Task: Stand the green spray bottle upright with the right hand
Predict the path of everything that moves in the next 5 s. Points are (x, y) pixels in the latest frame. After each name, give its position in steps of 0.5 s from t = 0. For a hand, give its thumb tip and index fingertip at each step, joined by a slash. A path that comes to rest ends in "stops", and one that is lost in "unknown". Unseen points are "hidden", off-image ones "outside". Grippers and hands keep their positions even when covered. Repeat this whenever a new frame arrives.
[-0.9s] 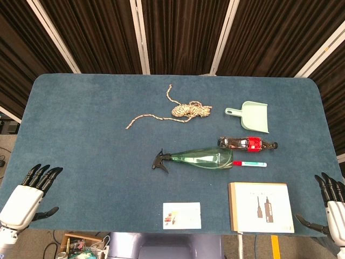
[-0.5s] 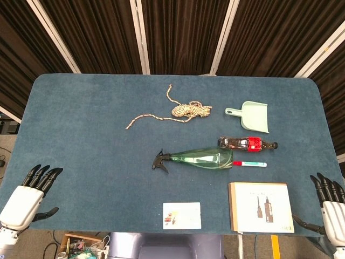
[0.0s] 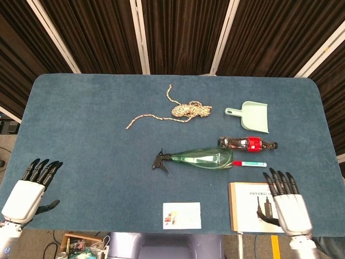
green spray bottle: (198, 159) (198, 159) (198, 159) (198, 159) (198, 159) (201, 159) (195, 154) (185, 150) (181, 141) (188, 135) (197, 136)
left robot hand: (59, 201)/(63, 163) (53, 193)/(52, 154) (48, 187)/(44, 148) (42, 183)/(35, 145) (41, 181)/(34, 144) (42, 180)/(35, 144) (43, 181)/(36, 144) (44, 183)/(38, 145) (45, 184)/(39, 146) (46, 185)/(42, 146) (48, 186)/(44, 147)
right robot hand: (257, 212)/(264, 173) (223, 203)/(217, 167) (202, 185)/(196, 162) (187, 171)/(182, 157) (183, 164)/(178, 144) (181, 158)/(177, 137) (174, 155)/(170, 132) (167, 151)/(164, 126) (168, 144)/(174, 111) (180, 137)/(195, 101) (190, 138)/(210, 102)

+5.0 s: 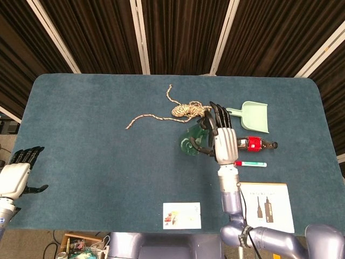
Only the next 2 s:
green spray bottle: (197, 136) (196, 147) stops
right robot hand: (190, 138)/(210, 102) (188, 148)/(206, 115) (189, 152)/(206, 118) (188, 154)/(204, 120) (189, 156)/(207, 118)

